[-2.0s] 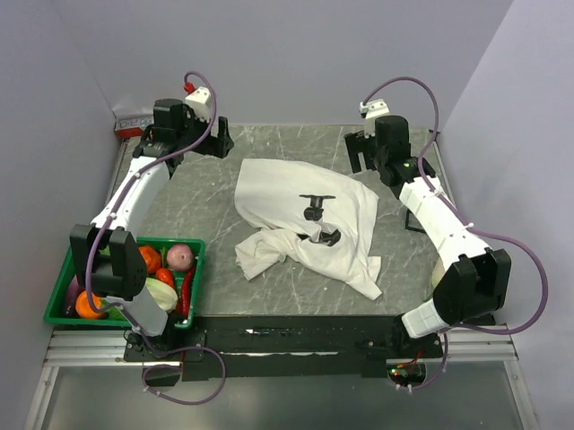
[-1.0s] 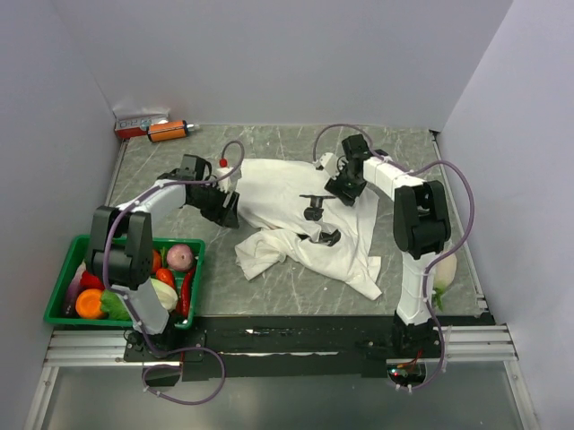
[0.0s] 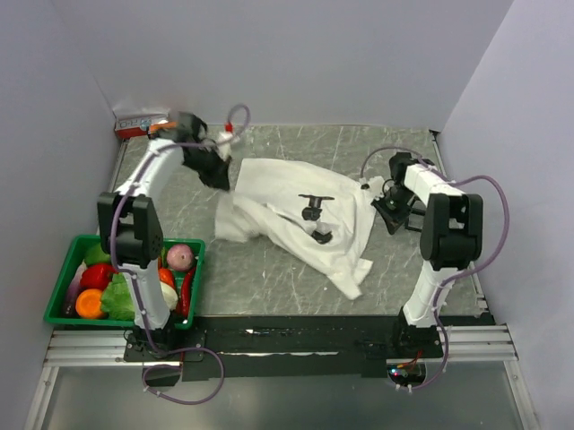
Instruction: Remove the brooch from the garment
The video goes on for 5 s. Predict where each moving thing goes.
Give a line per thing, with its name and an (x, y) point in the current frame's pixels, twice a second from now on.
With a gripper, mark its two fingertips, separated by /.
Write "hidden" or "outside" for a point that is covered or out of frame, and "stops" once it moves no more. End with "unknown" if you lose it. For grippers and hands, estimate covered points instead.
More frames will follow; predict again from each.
white printed T-shirt: (301, 219) (291, 213) (286, 216) (294, 222) (298, 226) (299, 227) (299, 227) (300, 222) (290, 155) (285, 107) (286, 153)
orange leaf-shaped brooch: hidden hidden (249, 203) (260, 203) (266, 206) (267, 207) (267, 207) (271, 204) (271, 125) (266, 102) (262, 139)
robot's left gripper: (229, 189)/(229, 189) (211, 223)/(214, 229) (193, 178)/(206, 182) (203, 188)/(214, 189) (218, 186)/(222, 186) (217, 203)/(217, 203) (217, 206)/(217, 206) (206, 189)/(206, 189) (192, 78)/(192, 78) (172, 35)/(172, 35) (125, 18)/(125, 18)
robot's right gripper: (390, 233)/(390, 233) (372, 183)/(384, 173) (359, 211)/(362, 208) (385, 267)/(388, 264) (361, 156)/(370, 148) (336, 165)/(347, 155) (329, 166)/(333, 162) (357, 150)/(357, 150) (385, 73)/(385, 73) (411, 63)/(411, 63) (456, 96)/(456, 96)

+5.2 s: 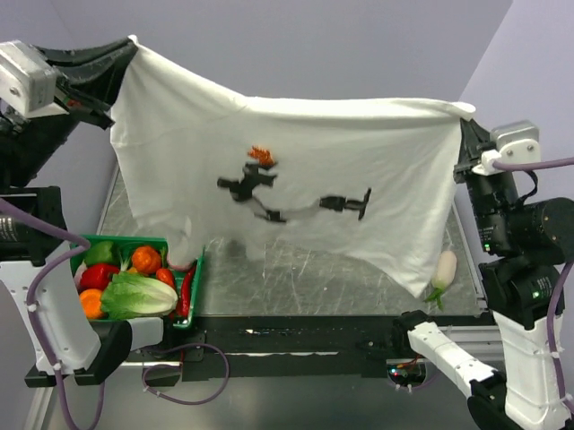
white printed T-shirt: (287, 175) (286, 242) (295, 251) (292, 242) stops
orange leaf-shaped brooch: (261, 156) (265, 201) (273, 210) (271, 201) (271, 201) (271, 201) (272, 201) (274, 202) (277, 204) (279, 209) hidden
robot's left gripper: (133, 38)/(133, 38) (216, 148)/(216, 148) (221, 161)/(221, 161) (220, 147)/(229, 151) (253, 189)/(259, 190) (262, 200)/(267, 200) (264, 202)/(269, 202) (269, 203)/(270, 203) (272, 204)/(272, 204) stops
robot's right gripper: (460, 111)/(460, 111) (387, 177)/(387, 177) (363, 169)/(363, 169) (345, 167)/(360, 159) (335, 189)/(349, 182) (328, 199)/(342, 191) (329, 201)/(342, 193) (329, 201)/(343, 193) (322, 205)/(331, 194) (290, 212)/(292, 198) (279, 213)/(279, 203)

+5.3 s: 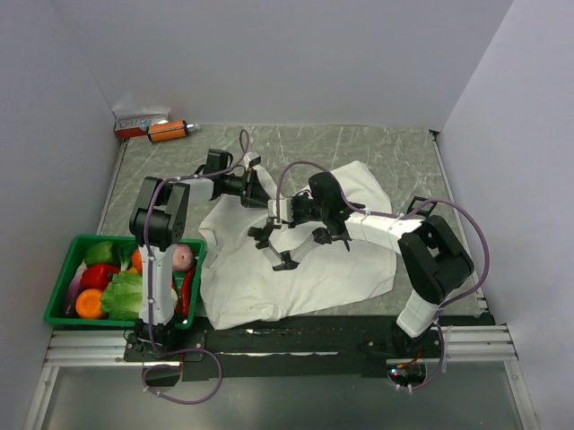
orange leaf-shaped brooch: hidden hidden hidden (285, 205) (277, 199) (270, 202) (271, 204) (271, 202) (264, 197) (264, 195) (264, 193)
robot's left gripper: (276, 206)/(276, 205) (272, 207)/(274, 204) (263, 211)/(267, 210) (267, 200)/(272, 200) (270, 195)/(274, 200) (265, 192)/(266, 200) (272, 202)/(272, 204) (267, 200)/(267, 200) (257, 194)/(257, 194) stops
robot's right gripper: (280, 208)/(280, 206) (280, 201)/(280, 201) (280, 203)/(280, 203) (286, 203)/(286, 203) (279, 200)/(279, 200) (273, 202)/(273, 202) (272, 204)/(272, 204) (281, 209)/(283, 204) (280, 219)/(284, 211) (279, 218)/(279, 218) (264, 218)/(269, 209)

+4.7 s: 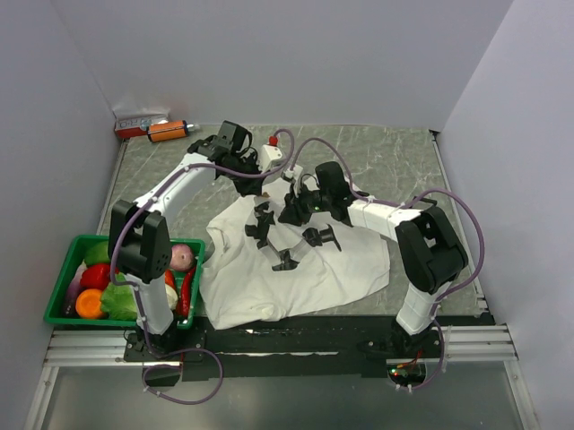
orange leaf-shaped brooch: (265, 194) (263, 193) (264, 194) (270, 195) hidden hidden (251, 220) (244, 225) (244, 227) stops
robot's left gripper: (260, 193)/(260, 193) (257, 191)/(257, 191) (260, 192)/(260, 192) (260, 195)/(260, 195) (260, 190)/(260, 190) (260, 204)/(260, 204) (250, 220)/(250, 220) (249, 223)/(249, 223) (250, 222)/(250, 222) (249, 218)/(255, 228) (222, 208)/(234, 208)
robot's right gripper: (278, 220)/(280, 215) (262, 213)/(265, 209) (274, 210)/(274, 210) (284, 206)/(284, 206) (284, 203)/(284, 203) (288, 202)/(288, 202) (288, 207)/(292, 203) (275, 216)/(278, 210) (266, 218)/(270, 212) (272, 224)/(276, 219) (255, 192)/(257, 183)

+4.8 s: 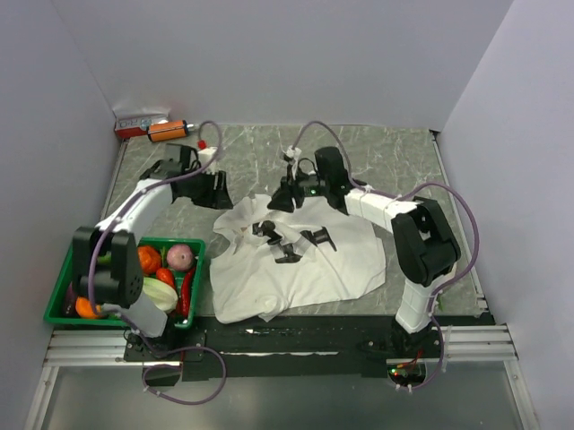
orange leaf-shaped brooch: (244, 229) (246, 228) (248, 225) (243, 220) (247, 219) (248, 219) (248, 219) (248, 219) (248, 219) (250, 220) (253, 222)
robot's left gripper: (220, 204)/(233, 206) (225, 215)/(234, 212) (226, 228)/(236, 223) (206, 224)/(217, 218) (201, 206)/(213, 201) (192, 196)/(201, 190) (183, 194)/(192, 187) (184, 195)/(192, 189) (185, 199)/(193, 192) (184, 200)/(193, 194) (203, 199)/(210, 194)
robot's right gripper: (267, 207)/(270, 199) (258, 211)/(260, 206) (293, 223)/(298, 219) (315, 221)/(326, 216) (340, 207)/(350, 202) (257, 183)/(258, 177) (250, 213)/(252, 206) (248, 215)/(251, 210) (246, 219)/(251, 216) (245, 222)/(245, 222) (258, 206)/(258, 206)

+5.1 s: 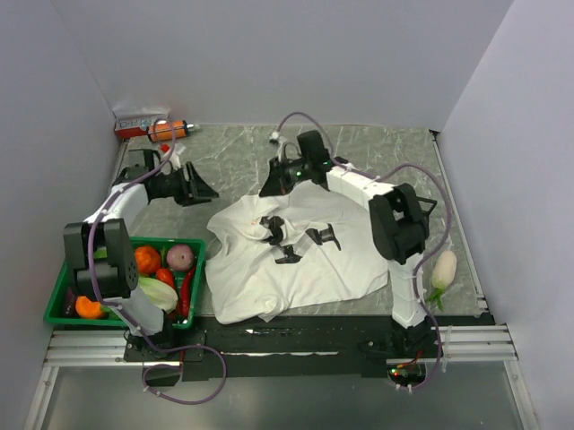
orange leaf-shaped brooch: (254, 222) (253, 223) (253, 223) hidden (283, 223) (283, 221) (282, 214) (286, 209) (291, 205) stops
robot's left gripper: (210, 199)/(218, 195) (234, 199)/(241, 196) (233, 218)/(240, 212) (210, 211)/(219, 205) (243, 196)/(249, 194) (253, 221)/(259, 216) (249, 224)/(255, 221) (240, 227)/(249, 225) (215, 229)/(227, 229) (242, 202)/(251, 202) (245, 204)/(253, 203)
robot's right gripper: (259, 197)/(259, 197) (254, 193)/(256, 191) (273, 231)/(273, 231) (293, 240)/(295, 237) (285, 214)/(287, 210) (273, 210)/(278, 206) (265, 186)/(265, 186) (276, 155)/(276, 155) (285, 172)/(287, 171) (287, 195)/(290, 193) (289, 202)/(293, 200)

